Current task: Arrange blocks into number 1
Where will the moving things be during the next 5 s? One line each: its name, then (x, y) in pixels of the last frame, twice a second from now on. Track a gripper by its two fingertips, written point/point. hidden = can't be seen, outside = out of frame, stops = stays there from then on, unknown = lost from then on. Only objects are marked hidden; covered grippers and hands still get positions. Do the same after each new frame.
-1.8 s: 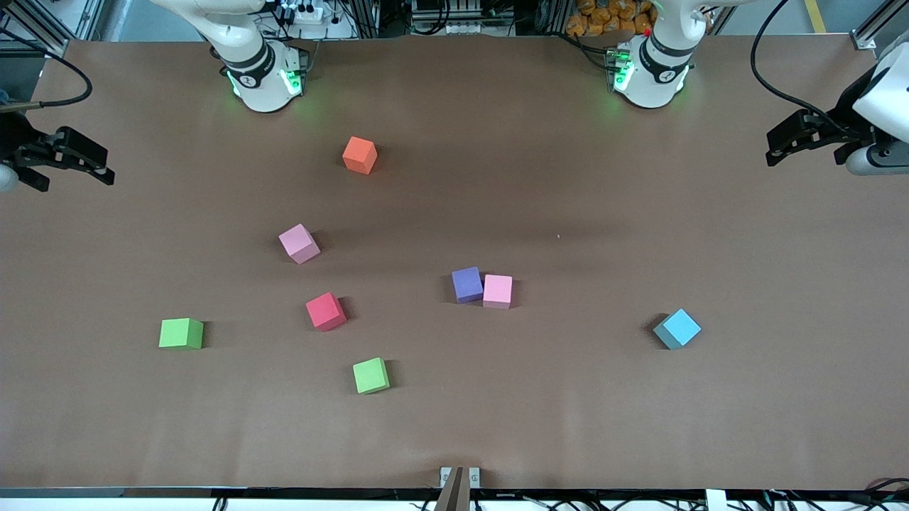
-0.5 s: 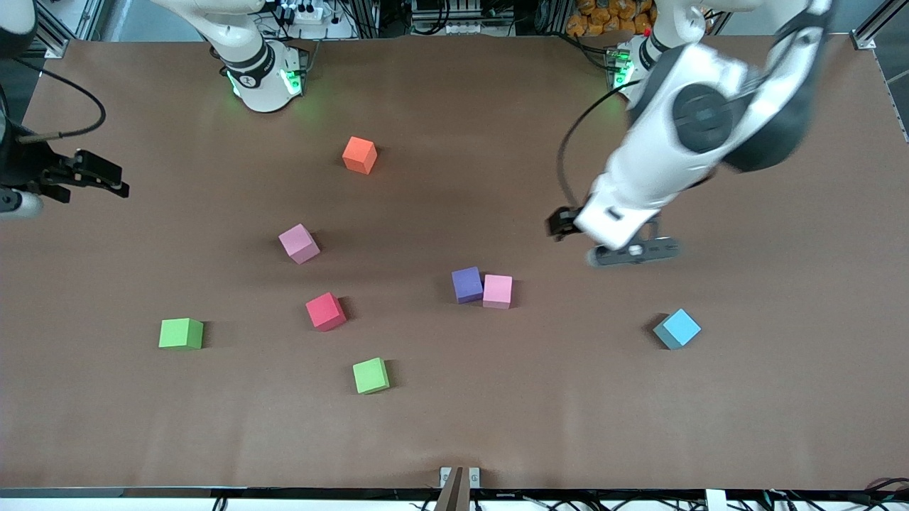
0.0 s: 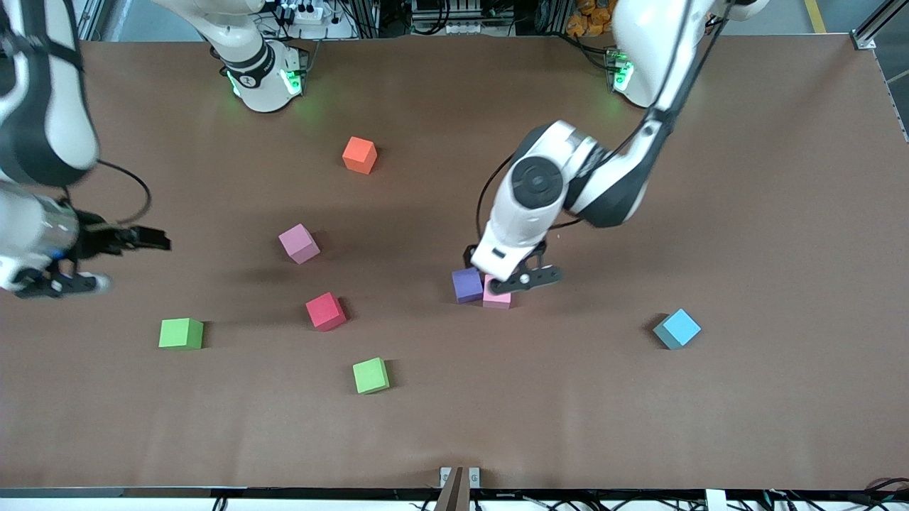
purple block: (467, 284) (467, 284) (467, 284) (467, 284) (467, 284) hidden hidden (459, 289) (460, 292) (455, 279) (437, 218)
green block: (180, 334) (180, 334) (179, 334) (178, 335) (176, 335) (180, 332) (188, 328) (203, 323) stops
robot's left gripper: (480, 267)/(521, 258) (456, 282)/(493, 274) (455, 282)/(492, 273) (453, 280)/(490, 272) (454, 279)/(490, 271) (451, 277)/(487, 270) (448, 279)/(484, 271) (443, 285)/(479, 277) (445, 289)/(478, 280) (443, 284)/(466, 279) (422, 213)/(446, 208)
robot's right gripper: (123, 249)/(168, 245) (195, 280)/(235, 270) (161, 316)/(198, 311) (148, 338)/(185, 332) (152, 338)/(187, 333) (162, 337)/(186, 334) (178, 328)/(201, 325) (193, 323)/(215, 321) stops

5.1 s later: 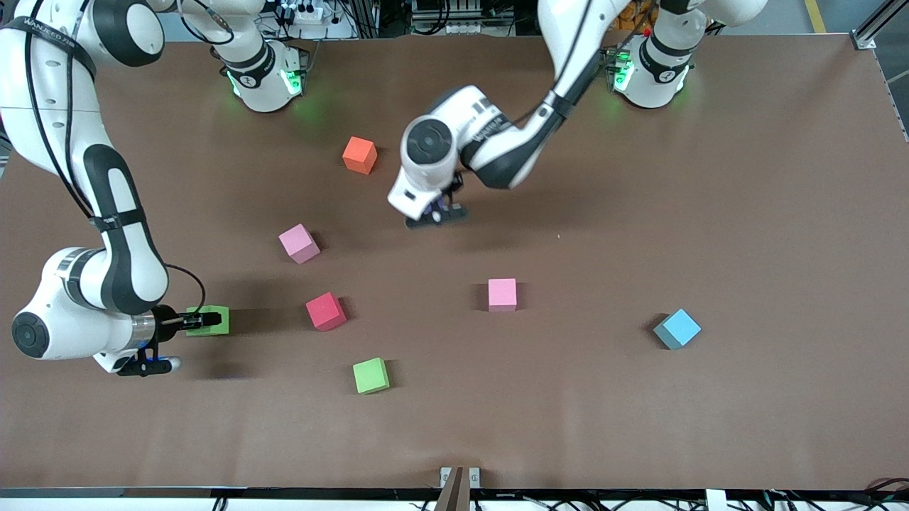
purple block: (435, 209) (438, 170) (443, 141) (451, 139) (456, 138) (456, 138) (456, 138) hidden hidden hidden hidden
green block: (207, 319) (221, 299) (248, 278) (306, 258) (364, 232) (403, 206) (422, 193) (436, 182) (449, 170) (460, 160) (460, 160)
robot's left gripper: (416, 199)/(440, 194) (408, 149)/(430, 144) (431, 131)/(453, 128) (440, 129)/(461, 127) (442, 133)/(468, 131) (435, 138)/(469, 135) (463, 137)/(501, 134) (519, 177)/(561, 178) (606, 221)/(651, 230) (651, 258)/(694, 278) (679, 304)/(713, 335)
robot's right gripper: (197, 320)/(219, 319) (205, 317)/(227, 314) (235, 271)/(261, 266) (312, 239)/(339, 233) (343, 233)/(370, 229) (392, 204)/(417, 199) (411, 193)/(435, 188) (428, 186)/(451, 182) (442, 168)/(464, 165) (446, 161)/(468, 159) (449, 161)/(471, 158)

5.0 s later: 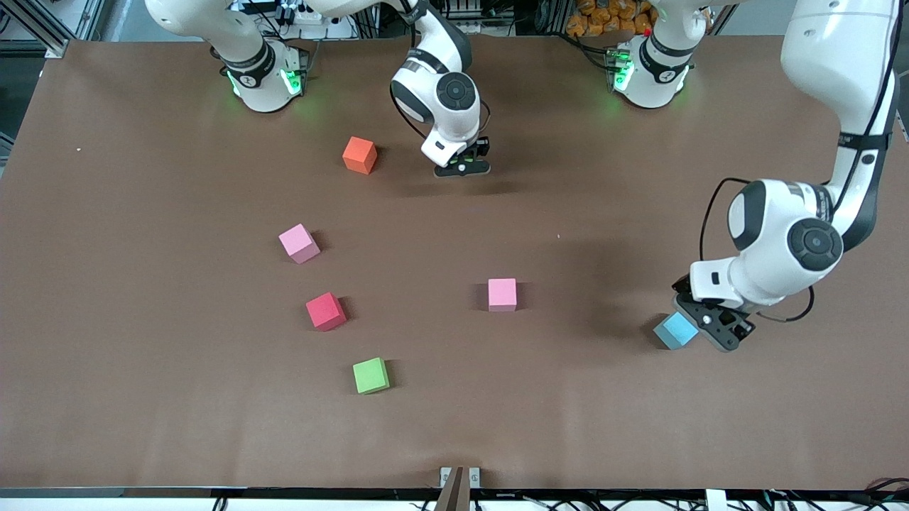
light blue block: (677, 329) (677, 329) (676, 329) (675, 329) (672, 328) (668, 326) (628, 307) (586, 286) (522, 250) (475, 218) (463, 200)
robot's left gripper: (679, 303)/(713, 334) (677, 317)/(706, 351) (670, 317)/(699, 349) (668, 313)/(696, 345) (667, 310)/(695, 341) (664, 316)/(681, 336) (659, 317)/(674, 332) (582, 277)/(601, 286) (512, 231)/(532, 234) (463, 204)/(483, 204) (453, 193)/(471, 192)
robot's right gripper: (449, 161)/(471, 158) (449, 160)/(471, 158) (445, 159)/(476, 156) (439, 169)/(474, 168) (377, 218)/(414, 213) (320, 264)/(358, 253) (299, 267)/(333, 251) (295, 260)/(327, 242) (293, 255)/(325, 237) (277, 259)/(309, 240) (273, 251)/(305, 234)

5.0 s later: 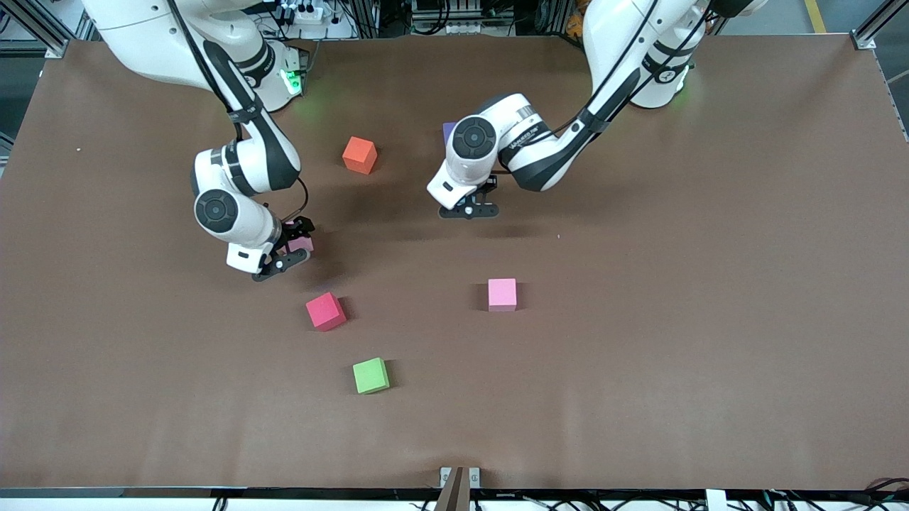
pink block: (295, 241) (291, 241) (291, 243) (318, 243) (358, 242) (413, 241) (449, 234) (466, 217) (470, 210) stops
robot's left gripper: (453, 193)/(471, 193) (455, 191)/(473, 190) (451, 193)/(469, 192) (447, 192)/(474, 191) (442, 193)/(478, 192) (495, 222)/(537, 221) (559, 260)/(603, 262) (565, 296)/(609, 302) (542, 305)/(586, 313) (516, 307)/(558, 316) (498, 305)/(538, 315)
robot's right gripper: (273, 251)/(305, 235) (270, 247)/(302, 233) (279, 245)/(299, 236) (306, 247)/(326, 237) (347, 242)/(369, 235) (399, 239)/(422, 237) (446, 232)/(468, 230) (457, 211)/(479, 210) stops

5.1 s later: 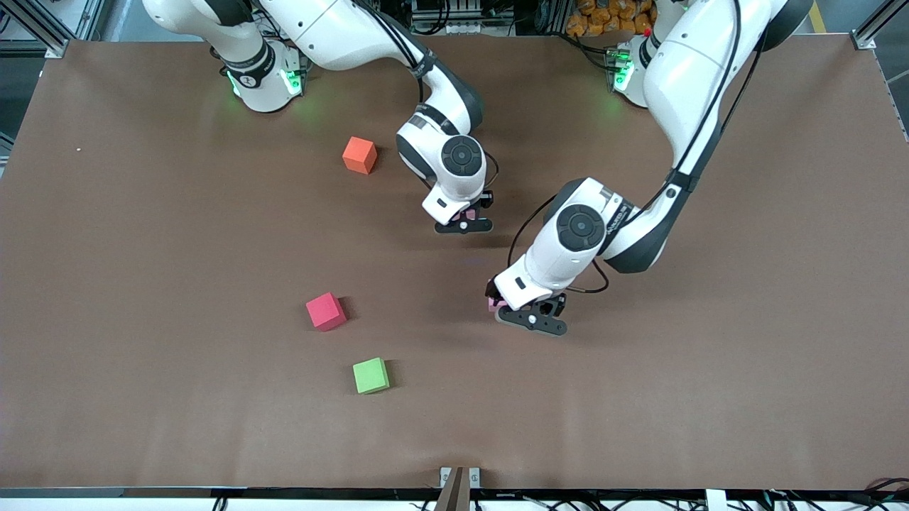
pink block: (501, 294) (501, 294) (501, 294) (498, 294) (496, 294) hidden (471, 259) (467, 251) (464, 245) stops
robot's left gripper: (496, 304)/(536, 314) (484, 299)/(523, 304) (481, 297)/(519, 299) (480, 293)/(515, 296) (482, 290)/(505, 292) (467, 263)/(490, 262) (458, 251)/(481, 251) (453, 245)/(475, 245) stops
robot's right gripper: (451, 209)/(473, 208) (439, 214)/(474, 214) (403, 245)/(440, 245) (345, 286)/(384, 280) (253, 304)/(295, 298) (187, 277)/(232, 273) (142, 239)/(192, 232) (107, 212)/(166, 202) (68, 189)/(133, 176) (54, 197)/(119, 186) (66, 199)/(128, 190)

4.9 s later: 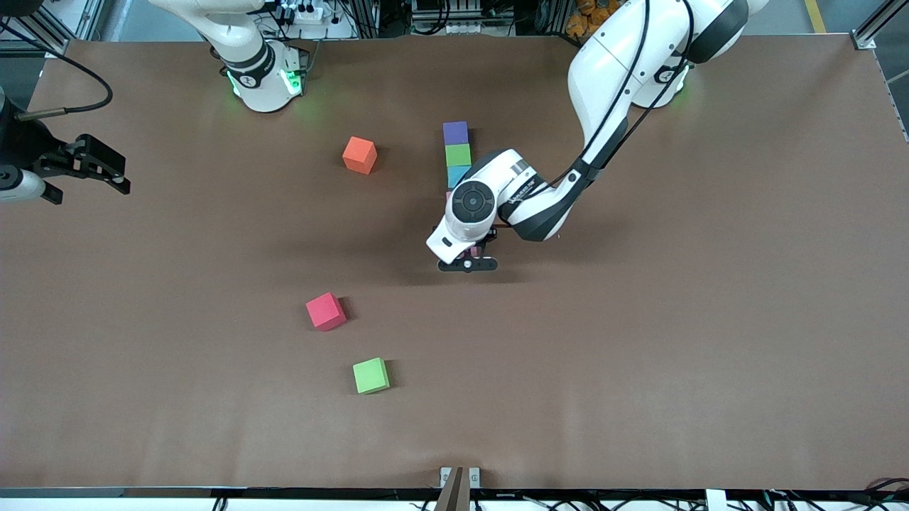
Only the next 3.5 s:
robot's left gripper: (451, 241)/(473, 240) (443, 233)/(465, 232) (442, 236)/(478, 236) (443, 246)/(483, 246) (529, 247)/(579, 243) (697, 199)/(758, 198) (756, 173)/(819, 168) (774, 164)/(839, 161)

